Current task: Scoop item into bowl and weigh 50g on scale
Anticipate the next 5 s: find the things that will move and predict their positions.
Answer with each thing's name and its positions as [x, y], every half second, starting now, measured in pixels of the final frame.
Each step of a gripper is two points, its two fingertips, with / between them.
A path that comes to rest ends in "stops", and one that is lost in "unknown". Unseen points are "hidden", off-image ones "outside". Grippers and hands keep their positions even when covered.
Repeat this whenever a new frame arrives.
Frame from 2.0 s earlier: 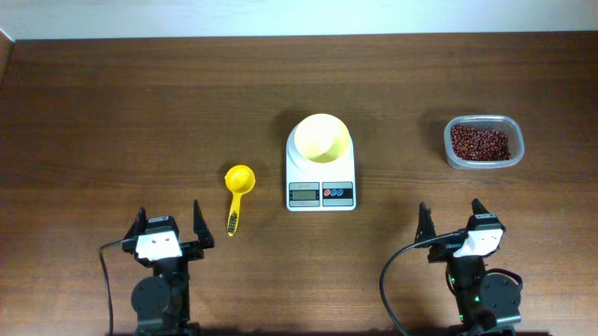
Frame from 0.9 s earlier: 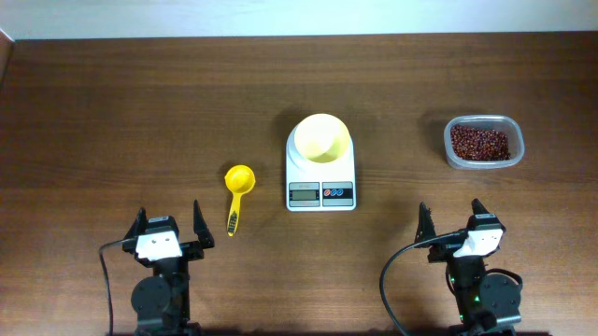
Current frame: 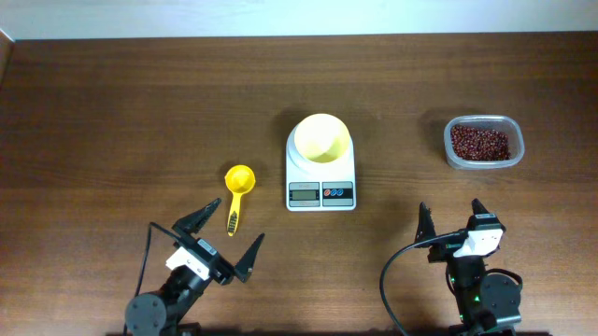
robot's left gripper: [220, 200]/[262, 233] [172, 188]/[228, 207] [175, 187]/[225, 189] [176, 195]/[223, 190] [182, 204]/[227, 195] [189, 207]/[232, 198] [206, 215]/[244, 206] [206, 209]/[248, 204] stops

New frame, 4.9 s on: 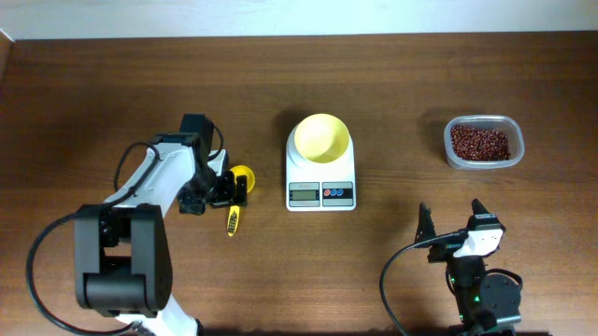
robot's left gripper: [205, 210]/[246, 205] [206, 211]/[246, 205] [208, 209]/[247, 203] [210, 209]/[248, 202] [216, 207]/[253, 201] [219, 203]/[255, 198] [220, 202]/[255, 198] [221, 201]/[257, 197] [235, 210]/[261, 207] [241, 214]/[254, 212] [249, 211]/[252, 211]

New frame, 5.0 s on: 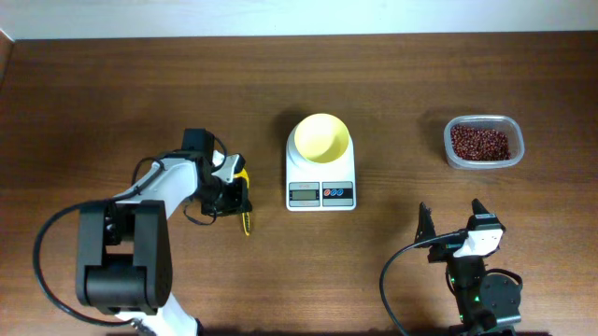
yellow measuring scoop: [239, 193] [244, 185] [231, 180] [243, 174] [289, 154] [340, 142] [383, 133] [385, 134] [388, 137] [393, 141] [393, 145]
robot's left gripper: [249, 211]/[252, 211] [259, 204]/[259, 204] [245, 201]/[245, 201] [253, 201]/[253, 201] [306, 167]/[306, 167] [365, 135]/[365, 135] [411, 154]/[411, 154] [412, 155]/[412, 155] [414, 157]/[414, 157] [422, 164]/[422, 164] [407, 170]/[434, 164]
robot's right gripper: [424, 205]/[472, 201] [424, 205]/[473, 201] [422, 205]/[471, 201] [386, 244]/[414, 205] [382, 227]/[404, 188] [421, 185]/[403, 188] [423, 181]/[408, 188] [421, 181]/[409, 187] [419, 178]/[408, 186] [417, 179]/[412, 183] [411, 183]/[411, 183]

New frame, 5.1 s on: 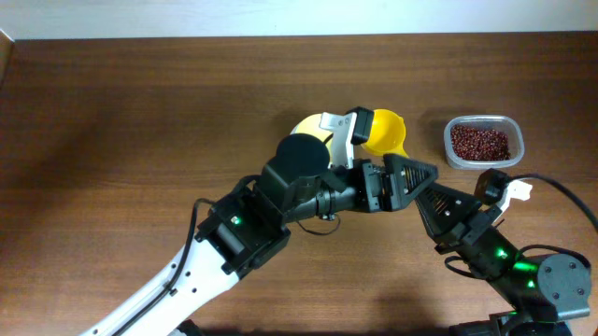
yellow measuring scoop: [392, 146] [407, 176] [416, 200] [418, 218] [418, 220] [422, 190] [424, 167] [420, 168] [451, 136] [494, 112] [479, 132]
robot's left gripper: [399, 173]/[435, 170] [250, 209]/[302, 211] [246, 221]/[299, 226] [246, 221]/[300, 226] [246, 221]/[299, 226] [246, 221]/[299, 226] [260, 234]/[311, 242] [252, 199]/[252, 199] [269, 181]/[269, 181] [318, 175]/[318, 175] [314, 200]/[314, 200]
robot's right gripper: [413, 181]/[413, 181] [413, 203]/[413, 204] [436, 224]/[436, 224] [436, 242]/[437, 242] [436, 243]/[437, 243] [440, 231]/[440, 231] [433, 204]/[433, 204] [436, 191]/[437, 192] [451, 159]/[452, 159] [493, 139]/[493, 139] [483, 157]/[483, 157]

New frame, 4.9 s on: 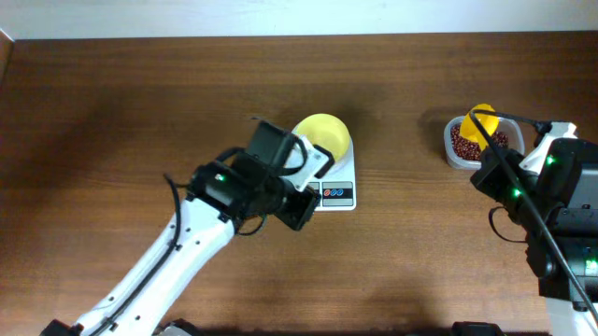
yellow measuring scoop: [480, 130] [476, 140] [475, 141] [476, 134] [478, 128] stops
robot's left gripper: [315, 205]/[315, 205] [321, 207]/[321, 207] [307, 200]/[307, 200] [330, 196]/[330, 196] stops
robot's right gripper: [486, 152]/[486, 152] [480, 168]/[480, 168] [481, 164]/[481, 164] [481, 161]/[481, 161] [484, 149]/[485, 149] stops

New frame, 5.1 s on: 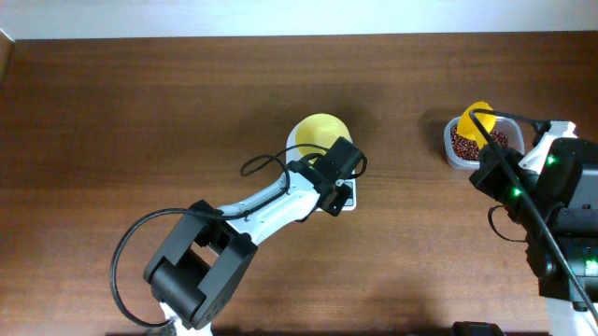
yellow measuring scoop: [477, 127] [477, 128] [477, 129] [476, 133] [475, 137] stops
robot's left gripper: [327, 193]/[327, 193] [327, 194]/[327, 194] [325, 196]/[325, 196] [318, 205]/[318, 205] [267, 152]/[267, 152] [194, 147]/[198, 147] [171, 150]/[221, 145] [171, 150]/[221, 145] [171, 150]/[221, 145] [171, 150]/[221, 145] [171, 155]/[221, 150]

